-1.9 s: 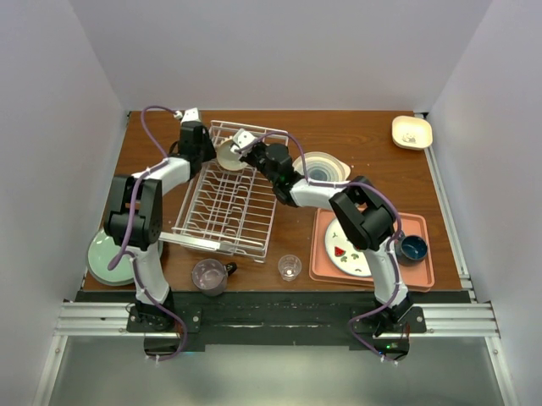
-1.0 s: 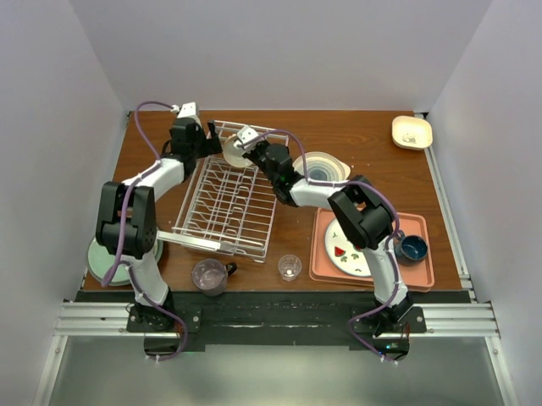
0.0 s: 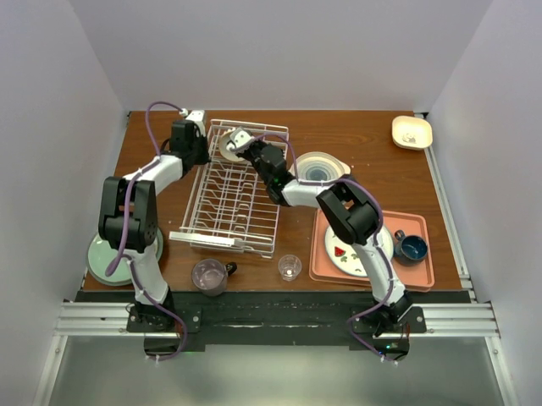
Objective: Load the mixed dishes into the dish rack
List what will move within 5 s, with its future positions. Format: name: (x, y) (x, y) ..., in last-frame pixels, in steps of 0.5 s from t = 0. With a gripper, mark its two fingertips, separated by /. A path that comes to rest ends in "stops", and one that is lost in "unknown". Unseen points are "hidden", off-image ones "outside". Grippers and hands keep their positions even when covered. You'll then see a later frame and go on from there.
white bowl with dark stripes: (233, 145) (231, 142) (233, 144) (236, 145) (240, 141) (243, 136) (241, 138) stops
white wire dish rack: (236, 188) (236, 187) (239, 185) (241, 182) stops
robot's right gripper: (245, 133)/(246, 132) (241, 132)/(242, 131) (237, 146)/(241, 140) (233, 155)/(238, 147) (234, 157)/(240, 148) (230, 130)/(243, 119) (250, 126)/(264, 119) (251, 124)/(262, 119) (257, 126)/(257, 126) (253, 123)/(253, 123) (245, 128)/(245, 128)

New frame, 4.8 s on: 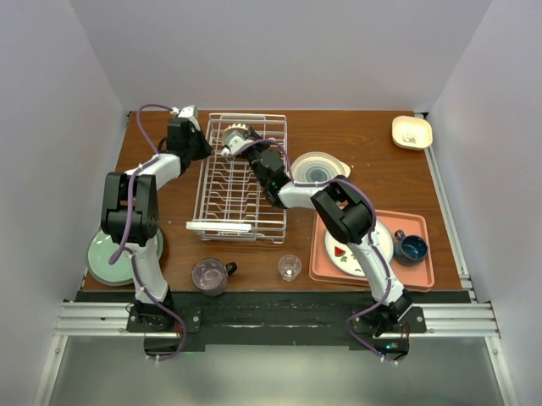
robot's right gripper: (247, 128)/(247, 128) (245, 119)/(246, 119) (247, 129)/(247, 128) (239, 145)/(245, 136) (241, 129)/(252, 121) (249, 113)/(263, 107) (250, 128)/(263, 122) (255, 125)/(255, 125) (254, 127)/(254, 127) (247, 138)/(247, 138) (247, 142)/(247, 142)

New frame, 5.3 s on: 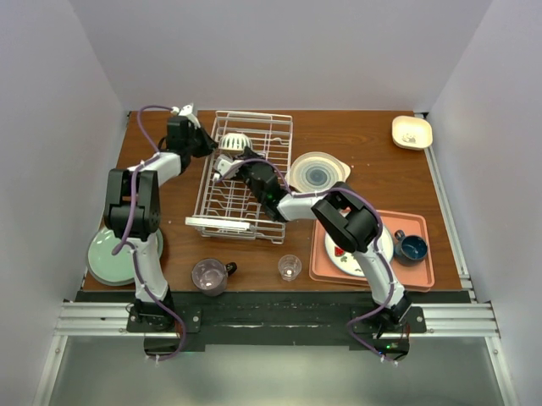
robot's left gripper: (217, 146)/(217, 146) (221, 145)/(221, 145) (222, 145)/(222, 145) (222, 144)/(222, 144) (219, 145)/(222, 144) (209, 152)/(220, 148) stops
robot's right gripper: (243, 150)/(244, 148) (239, 159)/(241, 155) (238, 169)/(247, 154) (249, 151)/(266, 133) (239, 131)/(261, 119) (237, 148)/(259, 141) (234, 145)/(257, 139) (235, 145)/(257, 138) (245, 145)/(262, 123) (250, 157)/(253, 130) (249, 162)/(251, 135)

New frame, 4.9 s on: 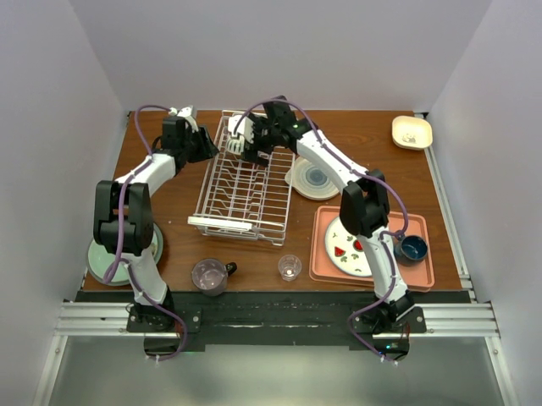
robot's left gripper: (206, 153)/(217, 151) (206, 154)/(218, 151) (199, 147)/(212, 144) (183, 146)/(196, 142) (183, 146)/(196, 142) (182, 147)/(195, 143) (183, 147)/(195, 143) (183, 148)/(195, 144) stops
robot's right gripper: (250, 161)/(252, 134) (244, 158)/(247, 131) (238, 148)/(240, 120) (241, 160)/(242, 133) (239, 161)/(241, 135) (239, 159)/(243, 134) (237, 150)/(242, 133) (236, 149)/(241, 132) (245, 139)/(251, 123) stops

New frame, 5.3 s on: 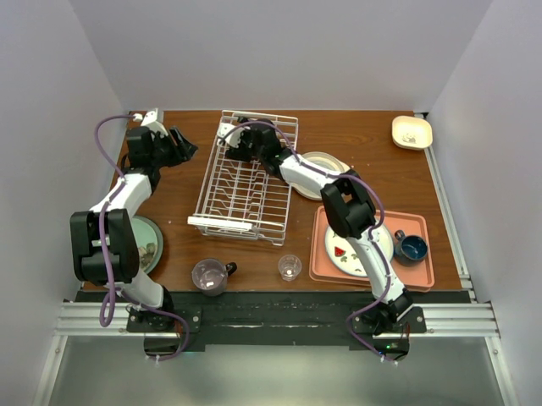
white bowl with dark stripes: hidden hidden hidden (256, 139) (251, 138) (244, 138) stops
robot's left gripper: (184, 151)/(196, 147) (184, 151)/(196, 148) (178, 153)/(200, 147) (173, 152)/(195, 144) (164, 157)/(185, 143) (158, 166)/(179, 149) (150, 166)/(171, 148) (160, 160)/(181, 145) (164, 155)/(184, 142) stops
robot's right gripper: (237, 147)/(245, 125) (231, 148)/(244, 125) (239, 116)/(263, 105) (257, 132)/(266, 130) (253, 137)/(260, 136) (245, 136)/(256, 133) (255, 119)/(283, 115) (294, 170)/(322, 169) (277, 221)/(299, 213) (244, 277)/(259, 261) (231, 277)/(249, 266)

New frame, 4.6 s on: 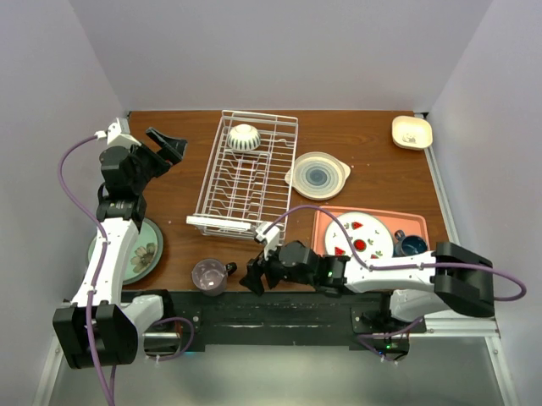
mauve mug with black handle: (210, 277) (210, 277) (210, 277) (205, 283) (207, 288) (220, 287) (222, 275) (229, 218) (240, 148) (240, 140) (239, 139)
robot's left gripper: (164, 154)/(184, 141) (161, 159)/(181, 145) (160, 166)/(180, 151) (157, 168)/(179, 153) (155, 169)/(177, 154) (154, 169)/(177, 154) (155, 161)/(178, 147) (176, 134)/(198, 136) (206, 130)/(226, 138) (220, 131)/(240, 137) (234, 132)/(236, 132)
robot's right gripper: (240, 281)/(254, 264) (224, 283)/(243, 272) (212, 286)/(232, 278) (212, 280)/(221, 278) (219, 284)/(221, 283) (232, 278)/(234, 277) (233, 261)/(235, 259) (245, 195)/(247, 194) (253, 138)/(255, 137) (256, 122)/(257, 121) (257, 122)/(260, 121)

